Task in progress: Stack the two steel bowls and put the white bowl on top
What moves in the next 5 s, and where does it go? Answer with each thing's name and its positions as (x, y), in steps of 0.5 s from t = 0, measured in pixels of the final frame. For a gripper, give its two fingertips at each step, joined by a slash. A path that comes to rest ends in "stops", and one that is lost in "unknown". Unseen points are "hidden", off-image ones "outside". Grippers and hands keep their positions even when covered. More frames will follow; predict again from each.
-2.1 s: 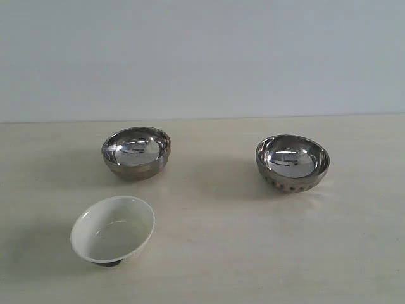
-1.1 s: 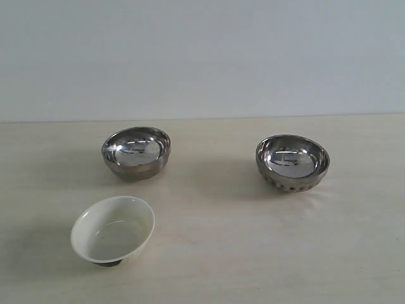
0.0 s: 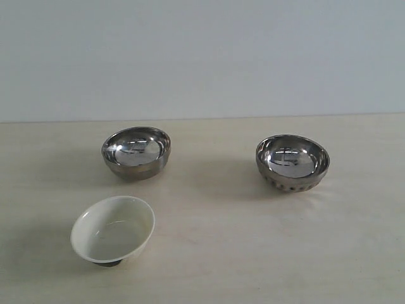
plain steel bowl: (136, 153) (136, 153) (136, 153) (136, 153) (136, 153) (136, 153) (127, 161) (141, 146) (195, 139) (222, 193) (221, 215)
robot's right gripper: outside outside (298, 96)/(358, 107) (175, 118)/(229, 119) (137, 153)/(186, 152) (135, 160)/(181, 165) (157, 164)/(159, 164) (175, 146)/(175, 146) (229, 128)/(229, 128) (258, 180)/(258, 180) (256, 205)/(257, 205)

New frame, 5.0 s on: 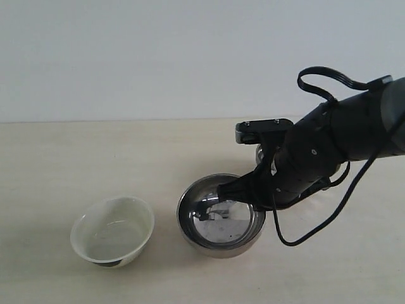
plain steel bowl: (221, 215) (215, 225) (213, 227) stops
dimpled steel bowl: (292, 163) hidden hidden hidden (290, 164) (283, 168) (277, 171) (272, 158) (261, 147) (220, 185) (209, 204)
robot's right gripper: (256, 205)/(257, 205) (247, 213)/(247, 213) (247, 221)/(248, 221) (221, 202)/(258, 197) (293, 145)/(335, 146) (299, 168)/(338, 171) (305, 174)/(307, 174) (316, 158)/(316, 158) (299, 143)/(299, 143) (249, 170)/(250, 170) (241, 189)/(241, 189)

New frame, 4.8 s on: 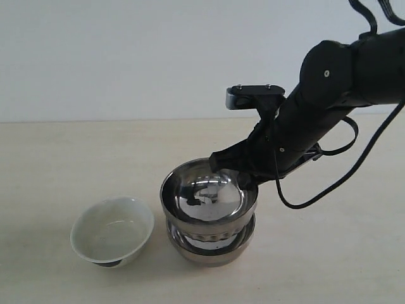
dimpled steel bowl: (209, 199) (209, 210) (208, 211) (208, 211) (208, 208) (208, 214) stops
robot's right gripper: (241, 184)/(242, 184) (240, 194)/(241, 194) (239, 195)/(240, 195) (239, 194)/(239, 193) (239, 193)/(239, 193) (238, 198)/(246, 197) (230, 182)/(247, 180) (239, 183)/(239, 183) (239, 189)/(239, 189) (227, 170)/(228, 170) (119, 211)/(146, 189)

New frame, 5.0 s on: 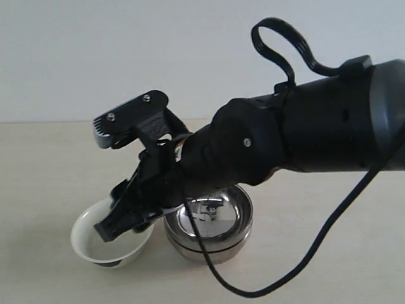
white bowl: (113, 231) (113, 231) (113, 231) (108, 232) (114, 203) (140, 190) (179, 190) (206, 199) (208, 208) (210, 211) (211, 212)
robot's right gripper: (119, 211)/(146, 189) (54, 281)/(91, 233) (75, 286)/(104, 241) (85, 261)/(85, 260) (80, 238)/(80, 238) (94, 171)/(94, 170) (154, 185)/(154, 184) (177, 219)/(177, 219) (177, 225)/(177, 225) (181, 233)/(181, 233) (181, 235)/(181, 234)

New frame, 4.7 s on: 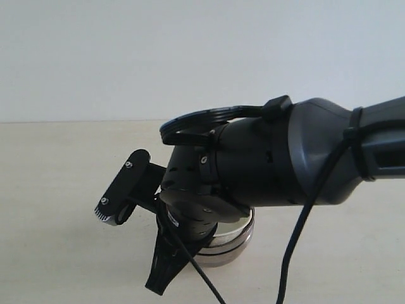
robot's right gripper: (181, 235)/(181, 234) (179, 239)/(183, 230) (170, 235)/(187, 209) (188, 232)/(188, 232) (184, 231)/(184, 231) (185, 228)/(185, 227) (238, 176)/(238, 176) (233, 177)/(234, 177) (232, 182)/(232, 182) (233, 186)/(233, 186) (240, 180)/(240, 180)

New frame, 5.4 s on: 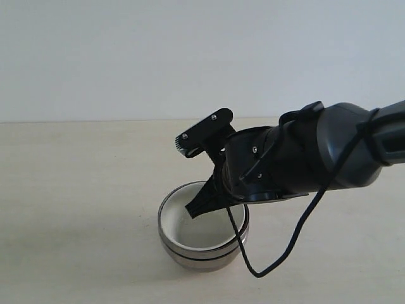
plain steel bowl: (203, 231) (200, 232) (197, 234) (204, 230) (217, 224) (223, 221) stops
dimpled steel bowl: (203, 223) (200, 225) (197, 226) (204, 223) (217, 217) (223, 215) stops
white bowl: (202, 218) (199, 219) (197, 221) (204, 218) (217, 212) (223, 210) stops
robot's right gripper: (232, 183)/(232, 183) (230, 183)/(230, 183) (201, 174)/(201, 174) (121, 235)/(121, 235) (156, 226)/(156, 226) (185, 148)/(185, 148) (253, 110)/(253, 110) outside outside stops

